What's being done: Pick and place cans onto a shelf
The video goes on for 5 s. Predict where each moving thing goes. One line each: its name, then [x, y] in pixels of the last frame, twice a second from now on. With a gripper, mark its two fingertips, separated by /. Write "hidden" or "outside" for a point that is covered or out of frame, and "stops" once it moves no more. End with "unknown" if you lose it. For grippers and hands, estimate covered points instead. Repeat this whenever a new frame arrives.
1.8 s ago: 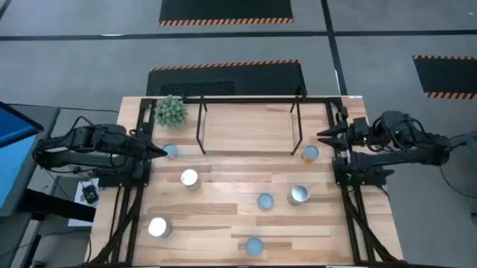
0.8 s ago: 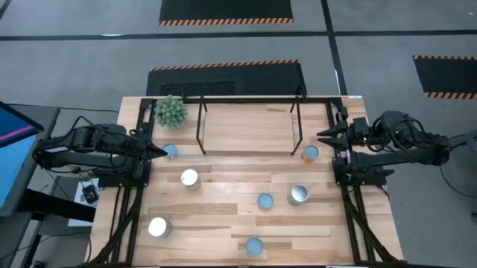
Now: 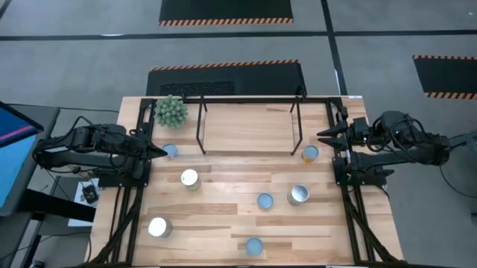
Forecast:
robot's left gripper: [168, 154]/[168, 154] [168, 154]/[168, 154] [169, 154]/[169, 154] [173, 139]/[173, 139] [195, 133]/[195, 133] [208, 130]/[209, 133] [200, 125]/[202, 131] [199, 123]/[202, 129] stops
robot's right gripper: [317, 139]/[316, 134] [317, 139]/[316, 134] [319, 136]/[319, 130] [321, 135]/[320, 129] [306, 127]/[306, 123] [283, 125]/[284, 120] [305, 137]/[308, 133] [313, 153]/[316, 150] [311, 165]/[315, 158] [309, 160]/[313, 151] [309, 161]/[312, 152]

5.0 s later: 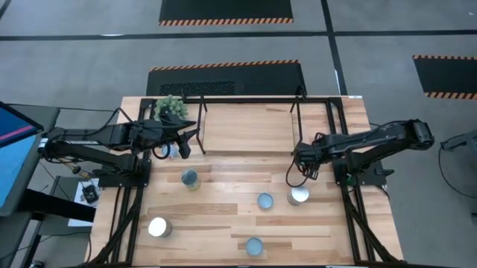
small orange can with blue lid: hidden hidden hidden hidden hidden [250, 130] hidden hidden hidden hidden [262, 121]
robot's right gripper: [309, 161]/[312, 152] [309, 161]/[313, 152] [307, 160]/[311, 152] [302, 160]/[303, 160] [275, 158]/[275, 157] [250, 121]/[250, 121] [262, 116]/[262, 116] [260, 119]/[260, 119] [258, 121]/[261, 117] [265, 127]/[268, 121] [272, 154]/[274, 148]

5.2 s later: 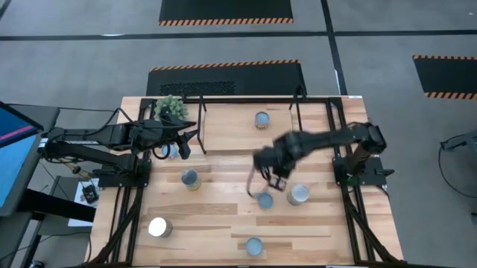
tall can with yellow label: [298, 195] hidden [297, 195] [294, 194] [277, 178] [247, 133] [239, 132] [231, 131] stops
robot's right gripper: [282, 172]/[285, 167] [307, 190]/[313, 186] [302, 189]/[310, 184] [297, 190]/[302, 187] [285, 174]/[285, 174] [254, 120]/[254, 120] [238, 103]/[238, 103] [232, 115]/[232, 115] [232, 122]/[233, 120] [236, 118]/[238, 115] [242, 139]/[243, 136]

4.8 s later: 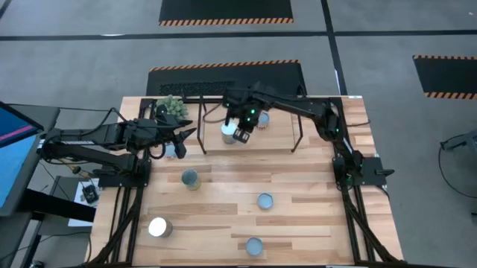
tall can with yellow label: [229, 133] [229, 133] [224, 129] [218, 123] [216, 119] stops
robot's left gripper: [193, 122]/[196, 128] [193, 122]/[196, 128] [193, 122]/[196, 128] [193, 122]/[196, 128] [193, 122]/[196, 128] [193, 122]/[196, 128] [193, 122]/[196, 128] [195, 127]/[197, 133] [184, 154]/[187, 159] [183, 164]/[185, 169] [184, 167]/[186, 172]
robot's right gripper: [246, 132]/[247, 129] [241, 142]/[243, 140] [230, 134]/[232, 132] [225, 121]/[227, 119] [219, 130]/[221, 128] [220, 122]/[221, 120] [220, 117]/[222, 115] [231, 110]/[233, 108] [262, 112]/[264, 109] [282, 103]/[284, 101] [286, 107]/[288, 105]

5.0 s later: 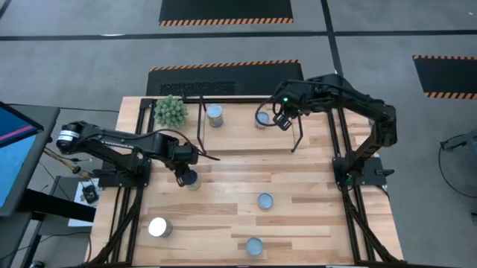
tall can with green label: [191, 179] [200, 175] [210, 171] [217, 152] [215, 139] [215, 138] stops
robot's left gripper: [184, 167]/[186, 172] [186, 172]/[186, 173] [202, 162]/[202, 162] [217, 141]/[217, 141] [214, 127]/[214, 127] [215, 128]/[215, 128] [215, 127]/[215, 127] [214, 126]/[214, 126] [213, 122]/[213, 124] [217, 123]/[218, 125] [192, 159]/[192, 162]

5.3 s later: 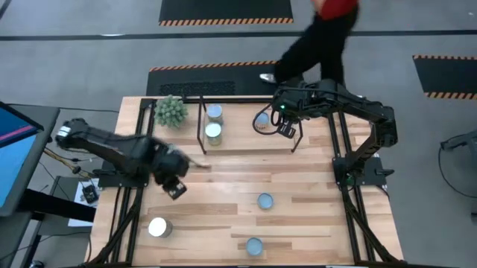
tall can with blue and red label: [160, 227] [160, 227] [160, 227] [160, 227] hidden hidden [205, 181] [228, 147] [233, 136] stops
robot's left gripper: [173, 188]/[174, 190] [151, 212]/[153, 214] [152, 216]/[154, 218] [152, 219]/[153, 221] [154, 220]/[154, 220] [170, 208]/[170, 208] [194, 171]/[194, 171] [218, 138]/[218, 138] [231, 128]/[231, 128] [237, 125]/[237, 125] [232, 125]/[232, 125]
robot's right gripper: [286, 113]/[287, 110] [287, 109]/[289, 105] [287, 108]/[289, 105] [287, 108]/[289, 105] [287, 108]/[289, 105] [287, 108]/[289, 105] [296, 105]/[298, 103] [306, 103]/[308, 101] stops

